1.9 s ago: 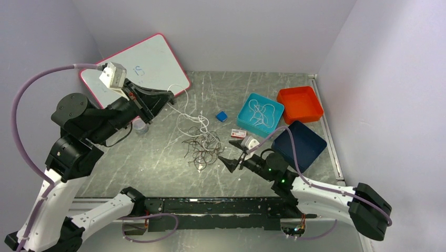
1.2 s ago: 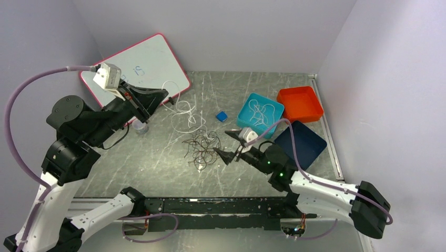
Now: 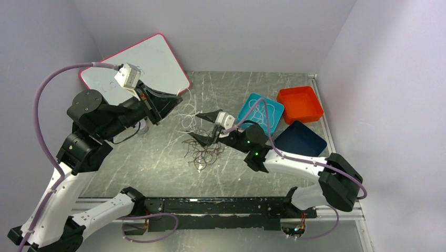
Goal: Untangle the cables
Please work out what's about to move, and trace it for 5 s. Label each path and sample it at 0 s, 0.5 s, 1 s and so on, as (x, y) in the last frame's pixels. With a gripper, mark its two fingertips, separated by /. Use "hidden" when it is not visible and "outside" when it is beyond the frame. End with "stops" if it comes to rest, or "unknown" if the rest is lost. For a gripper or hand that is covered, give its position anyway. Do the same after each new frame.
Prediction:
white cable: (187, 115) (190, 116) (192, 119) (194, 121) (187, 119) (200, 117) (223, 109) (247, 97) (267, 88) (264, 98) (263, 106)
robot's left gripper: (182, 97)/(182, 98) (180, 98)/(181, 99) (178, 99)/(178, 99) (174, 97)/(174, 97) (149, 89)/(150, 89) (155, 95)/(156, 95) (174, 110)/(183, 115) (172, 118)/(187, 125) (173, 126)/(187, 131) (174, 129)/(188, 134) (175, 131)/(189, 136)
robot's right gripper: (186, 130)/(193, 114) (183, 124)/(185, 119) (200, 130)/(200, 129) (222, 137)/(222, 137) (230, 141)/(230, 141) (232, 133)/(232, 133) (239, 105)/(240, 105) (260, 93)/(260, 93) (267, 86)/(267, 86) (272, 88)/(272, 88) (268, 102)/(268, 102)

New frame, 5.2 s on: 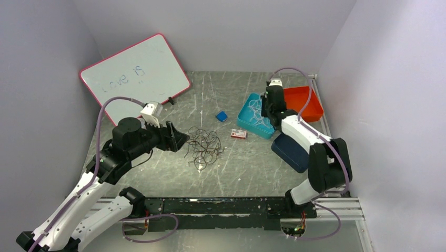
thin brown cable: (202, 146) (202, 146) (202, 146) (202, 146) (202, 146) (202, 146) (202, 146) (202, 146) (200, 142) (196, 138) (196, 138)
robot's left gripper: (175, 132)/(189, 136) (175, 133)/(189, 137) (175, 134)/(189, 138) (176, 136)/(190, 139) (178, 142)/(192, 143) (186, 149)/(197, 150) (191, 155)/(200, 157) (196, 155)/(197, 155) (195, 136)/(196, 136) (195, 123)/(195, 124) (197, 122)/(197, 122)
robot's right gripper: (266, 108)/(266, 108) (261, 121)/(261, 121) (258, 114)/(269, 115) (260, 107)/(276, 108) (246, 118)/(259, 117) (237, 135)/(249, 134) (237, 137)/(249, 136) (238, 137)/(249, 135) (234, 134)/(245, 128) (210, 133)/(219, 118) (190, 131)/(199, 115)

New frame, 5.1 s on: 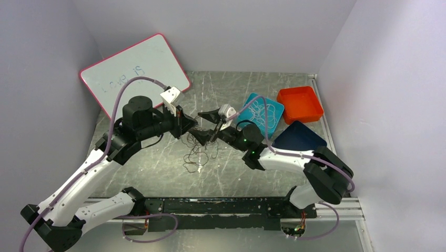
thin brown cable: (197, 138) (197, 136) (193, 129) (195, 123) (192, 108) (176, 85) (146, 82) (168, 90) (176, 96) (172, 100) (180, 102)
tangled dark cables: (199, 150) (199, 149) (197, 149) (198, 150) (201, 153) (205, 155) stops
robot's left gripper: (197, 122)/(197, 122) (197, 117)/(197, 117) (189, 98)/(190, 99) (180, 79)/(181, 80) (173, 56)/(173, 56) (146, 29)/(146, 29) (124, 3)/(125, 4) (161, 36)/(162, 37) (166, 44)/(167, 44) (171, 47)/(171, 48) (175, 55)/(175, 55)
robot's right gripper: (188, 128)/(197, 113) (187, 120)/(191, 115) (192, 128)/(193, 128) (198, 140)/(199, 139) (205, 152)/(206, 151) (209, 157)/(211, 156) (208, 159)/(212, 156) (198, 146)/(208, 137) (212, 147)/(224, 135) (205, 131)/(215, 118) (196, 110)/(207, 97)

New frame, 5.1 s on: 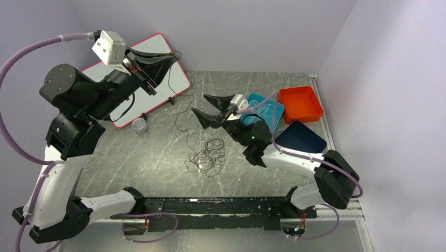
thin brown cable: (182, 103) (178, 106) (185, 106) (181, 107) (210, 111) (229, 97) (279, 84) (303, 90) (301, 85) (306, 84) (301, 95)
robot's left gripper: (176, 55)/(176, 56) (175, 58)/(176, 59) (175, 59)/(176, 60) (175, 63)/(176, 64) (171, 85)/(175, 88) (180, 106)/(188, 111) (183, 121)/(192, 125) (186, 128)/(193, 132) stops
robot's right gripper: (192, 107)/(203, 95) (187, 102)/(194, 94) (187, 103)/(192, 97) (193, 101)/(193, 101) (222, 86)/(222, 86) (255, 74)/(255, 74) (292, 73)/(292, 73) (316, 87)/(316, 87) (327, 77)/(327, 77) (332, 74)/(332, 74) (321, 85)/(321, 85)

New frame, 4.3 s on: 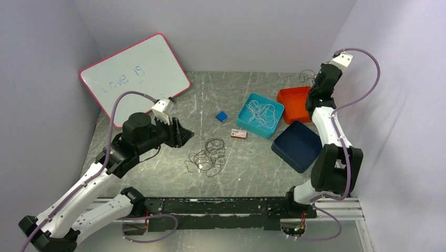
thin brown cable: (308, 81) (303, 92) (300, 99) (300, 100) stops
robot's left gripper: (186, 130)/(194, 133) (186, 130)/(194, 134) (186, 130)/(194, 134) (186, 134)/(194, 136) (186, 141)/(194, 143) stops
robot's right gripper: (332, 72)/(332, 72) (326, 79)/(326, 79) (314, 91)/(318, 93) (307, 88)/(316, 93) (313, 91)/(325, 99) (315, 90)/(327, 96) (316, 94)/(323, 98) (318, 96)/(321, 97) (318, 93)/(318, 93) (299, 96)/(299, 96) (292, 100)/(298, 103)

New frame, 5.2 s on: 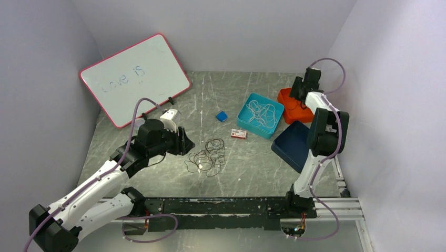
tangled dark cables: (207, 157) (207, 157) (207, 157) (207, 157) (207, 156) (207, 152) (206, 148) stops
robot's left gripper: (187, 142)/(194, 144) (186, 142)/(194, 144) (190, 144)/(199, 147) (200, 147)/(209, 152) (209, 151)/(209, 151) (207, 133)/(208, 133) (201, 115)/(201, 116) (199, 116)/(199, 117) (200, 117)/(200, 117) (197, 108)/(198, 109) (187, 100)/(187, 100)
robot's right gripper: (292, 95)/(302, 98) (299, 86)/(314, 91) (262, 94)/(277, 96) (249, 123)/(263, 123) (250, 127)/(264, 128) (245, 125)/(257, 122) (211, 137)/(221, 123) (197, 128)/(208, 110) (192, 120)/(201, 108) (198, 115)/(200, 114) (210, 128)/(211, 127)

